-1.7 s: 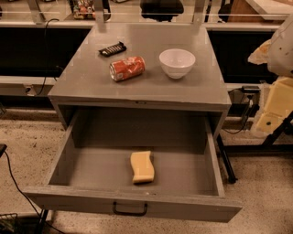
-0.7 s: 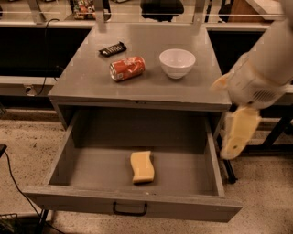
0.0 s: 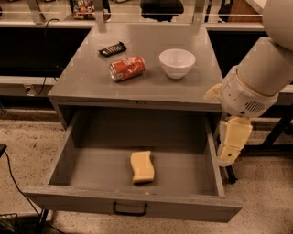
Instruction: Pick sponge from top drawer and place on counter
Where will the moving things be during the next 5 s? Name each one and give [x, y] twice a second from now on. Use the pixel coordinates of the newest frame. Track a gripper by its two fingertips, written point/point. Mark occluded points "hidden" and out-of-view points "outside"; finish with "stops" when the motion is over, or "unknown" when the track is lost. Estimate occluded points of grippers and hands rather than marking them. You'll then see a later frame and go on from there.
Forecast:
robot gripper with yellow fingers: [205, 97]/[224, 165] [176, 112]/[211, 179] [160, 120]/[203, 185] [145, 126]/[195, 183] [132, 129]/[183, 175] [128, 134]/[180, 173] [124, 139]/[178, 171] [118, 146]/[173, 171] [114, 154]/[169, 172] [115, 156]/[169, 172] [120, 162]/[160, 172]

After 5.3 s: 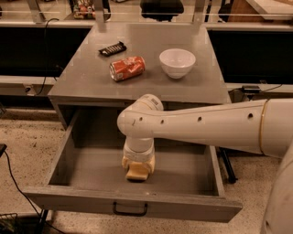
yellow sponge: [139, 165] [138, 162] [138, 146] [139, 127] [141, 115] [142, 102] [146, 92] [147, 90] [146, 86] [146, 80] [146, 71]
robot gripper with yellow fingers: [125, 167]/[152, 173] [125, 164]/[150, 170] [125, 146]/[150, 154] [125, 126]/[151, 137] [126, 113]/[152, 124] [127, 100]/[154, 112] [132, 88]/[157, 101] [134, 86]/[157, 99] [134, 84]/[157, 95] [134, 79]/[157, 89] [134, 71]/[158, 81]

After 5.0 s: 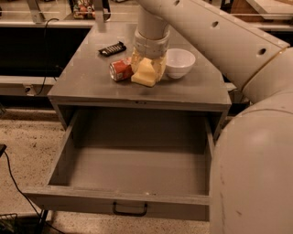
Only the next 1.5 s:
yellow sponge: [146, 71] [149, 83] stops
robot gripper with yellow fingers: [134, 71]/[158, 81] [125, 65]/[175, 86] [122, 56]/[179, 84] [122, 49]/[179, 80]

